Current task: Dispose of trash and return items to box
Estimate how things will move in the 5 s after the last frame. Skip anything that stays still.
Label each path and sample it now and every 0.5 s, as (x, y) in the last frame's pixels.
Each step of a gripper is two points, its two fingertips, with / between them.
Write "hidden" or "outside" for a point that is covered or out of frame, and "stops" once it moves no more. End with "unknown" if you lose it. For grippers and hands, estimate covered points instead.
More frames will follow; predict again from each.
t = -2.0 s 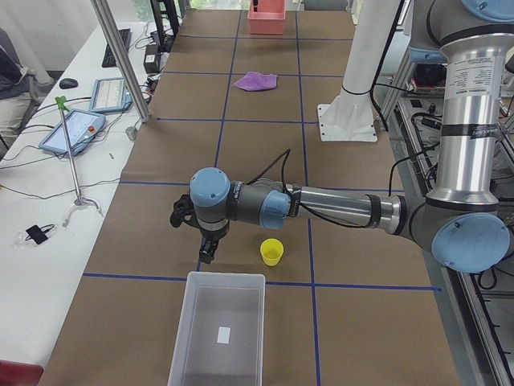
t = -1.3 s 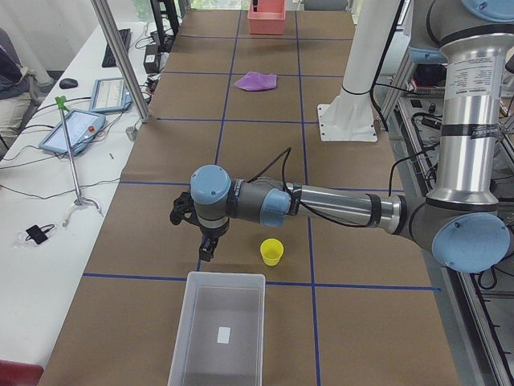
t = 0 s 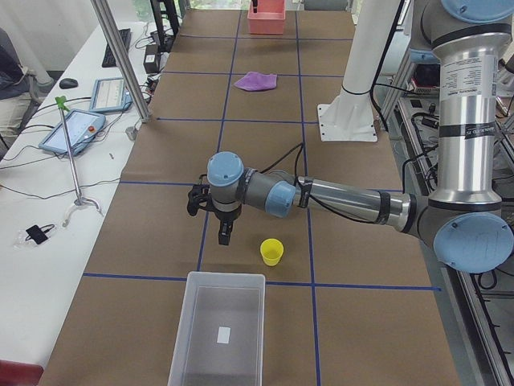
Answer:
yellow cup: (271, 252) (271, 252) (271, 252) (271, 252) (271, 252) (271, 252) (270, 248) (268, 242) (266, 237) (253, 254) (233, 285)
robot's left gripper: (226, 242)/(231, 217) (250, 247)/(252, 222) (257, 246)/(258, 224) (260, 248)/(261, 226) (264, 249)/(264, 227) (267, 250)/(266, 230) (268, 250)/(267, 234) (269, 244)/(269, 244) (271, 229)/(271, 228) (232, 237)/(232, 236) (191, 289)/(192, 288)

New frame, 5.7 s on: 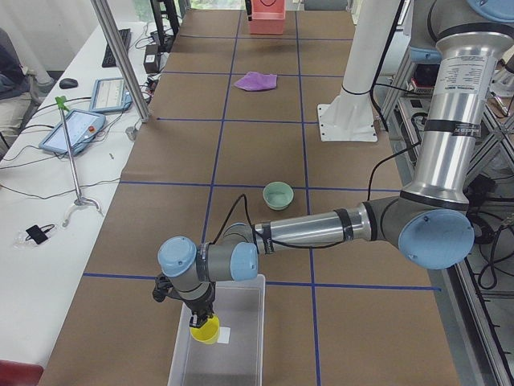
yellow cup: (205, 329) (204, 337) (205, 343) stops
robot's left gripper: (210, 317)/(210, 316) (207, 326)/(207, 325) (209, 333)/(209, 332) (210, 337)/(210, 336) (210, 338)/(211, 334) (202, 318)/(207, 299) (204, 260)/(210, 239) (241, 216)/(245, 198) (265, 214)/(267, 198) (271, 216)/(273, 202) (273, 211)/(274, 206)
robot's right gripper: (249, 26)/(248, 20) (249, 27)/(248, 20) (249, 27)/(248, 21) (250, 27)/(248, 21) (250, 27)/(248, 21) (250, 27)/(248, 21) (250, 28)/(248, 21) (250, 28)/(248, 22) (249, 31)/(247, 25) (247, 37)/(245, 31) (245, 43)/(244, 37)

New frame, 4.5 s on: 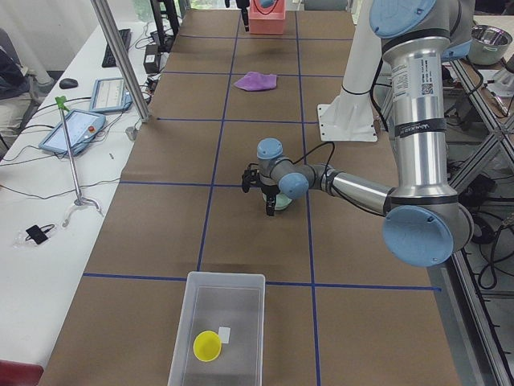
pale green bowl: (278, 195) (276, 194) (269, 199) (252, 218) (228, 261) (220, 292) (215, 308) (212, 304) (213, 301) (214, 299) (213, 304)
robot's left gripper: (271, 217)/(272, 202) (273, 212)/(274, 206) (269, 209)/(269, 208) (245, 232)/(245, 231) (210, 284)/(210, 283) (207, 312)/(208, 311) (210, 331)/(210, 330) (213, 321)/(213, 320) (218, 318)/(218, 317) (207, 302)/(210, 280) (191, 260)/(195, 234)
robot's right gripper: (247, 36)/(245, 30) (245, 43)/(244, 36) (246, 46)/(245, 40) (247, 49)/(245, 43) (247, 53)/(246, 47) (248, 54)/(246, 48) (248, 55)/(246, 48) (248, 55)/(246, 48) (248, 55)/(246, 49) (250, 62)/(249, 55) (255, 76)/(256, 69)

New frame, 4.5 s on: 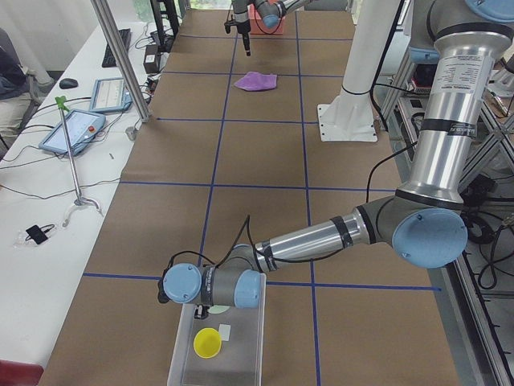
purple cloth: (256, 81) (256, 81) (256, 81) (256, 82) (256, 75) (257, 54) (257, 33) hidden hidden (267, 8) (268, 13)
robot's left gripper: (208, 304)/(211, 284) (192, 263)/(195, 236) (192, 245)/(195, 219) (194, 246)/(197, 220) (198, 249)/(202, 223) (199, 244)/(202, 218) (209, 217)/(210, 194) (212, 209)/(213, 187) (212, 209)/(213, 187) (213, 208)/(214, 186) (208, 215)/(212, 193)
robot's right gripper: (250, 61)/(248, 54) (254, 76)/(255, 68) (256, 81)/(259, 73) (256, 84)/(259, 77) (258, 81)/(259, 80) (255, 68)/(255, 68) (253, 33)/(254, 32) outside outside outside outside

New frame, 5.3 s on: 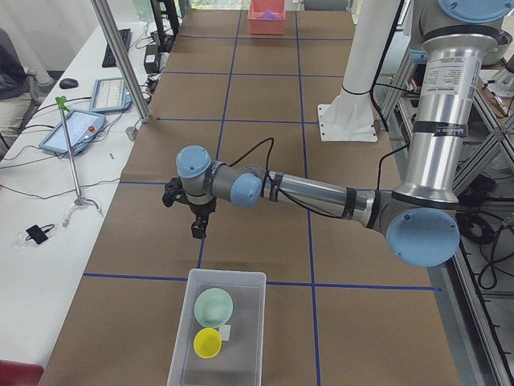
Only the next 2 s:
robot's left gripper: (203, 236)/(212, 213) (210, 265)/(217, 237) (235, 273)/(240, 243) (241, 288)/(247, 258) (237, 290)/(242, 259)
robot's right gripper: (252, 3)/outside (250, 10)/(249, 4) (250, 11)/(249, 5) stops

